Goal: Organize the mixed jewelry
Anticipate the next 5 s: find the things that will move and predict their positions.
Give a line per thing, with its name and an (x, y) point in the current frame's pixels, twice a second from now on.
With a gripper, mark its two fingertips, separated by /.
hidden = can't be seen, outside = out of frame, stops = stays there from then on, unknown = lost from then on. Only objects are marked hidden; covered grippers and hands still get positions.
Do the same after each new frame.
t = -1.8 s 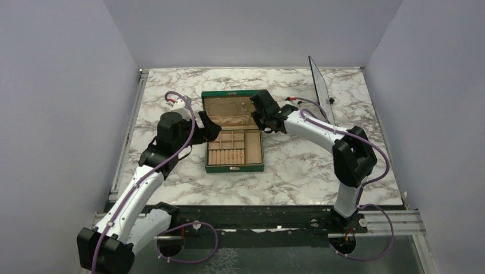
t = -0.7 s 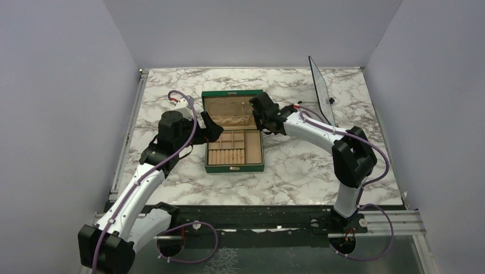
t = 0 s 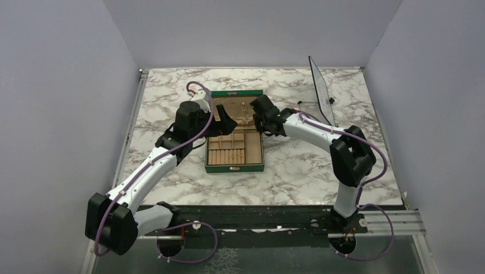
robot's left gripper: (220, 124)/(236, 123) (230, 121)/(245, 121) (232, 116)/(246, 115) (230, 114)/(244, 113) (229, 114)/(243, 113) (233, 116)/(245, 116) (237, 117)/(246, 117) (240, 119)/(246, 119) (245, 114)/(248, 114) (247, 112)/(247, 112) (245, 110)/(245, 110)

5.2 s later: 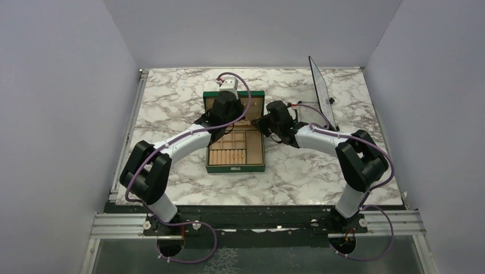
robot's left gripper: (243, 107)/(243, 107) (240, 110)/(242, 110) (236, 115)/(247, 115) (245, 126)/(251, 126) (248, 124)/(252, 124) (250, 121)/(250, 121) (249, 120)/(249, 120) (249, 119)/(250, 119) (249, 119)/(250, 118) (253, 119)/(258, 119) (225, 116)/(243, 117)
robot's right gripper: (252, 123)/(252, 123) (252, 123)/(252, 123) (252, 123)/(252, 123) (252, 123)/(252, 123) (253, 124)/(253, 124) (253, 124)/(253, 124) (254, 126)/(254, 126) (254, 128)/(254, 128) (257, 129)/(257, 129) (265, 124)/(266, 125) (265, 97)/(276, 103)

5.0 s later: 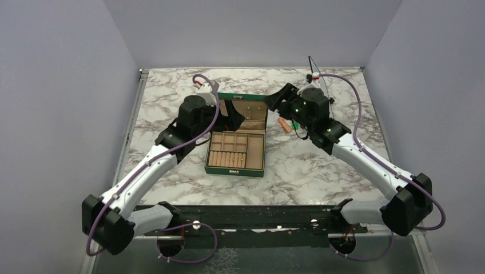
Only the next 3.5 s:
green jewelry box: (236, 135) (236, 135) (236, 137) (235, 151) stops
robot's left gripper: (225, 116)/(244, 117) (194, 112)/(216, 109) (193, 105)/(213, 100) (195, 118)/(214, 112) (204, 148)/(211, 146) (205, 152)/(208, 151) (193, 138)/(204, 136) (159, 131)/(183, 126)
robot's right gripper: (265, 98)/(275, 103) (261, 90)/(272, 94) (260, 99)/(267, 101) (264, 147)/(270, 148) (260, 158)/(268, 159) (260, 160)/(264, 160) (264, 145)/(271, 145) (299, 130)/(316, 128)

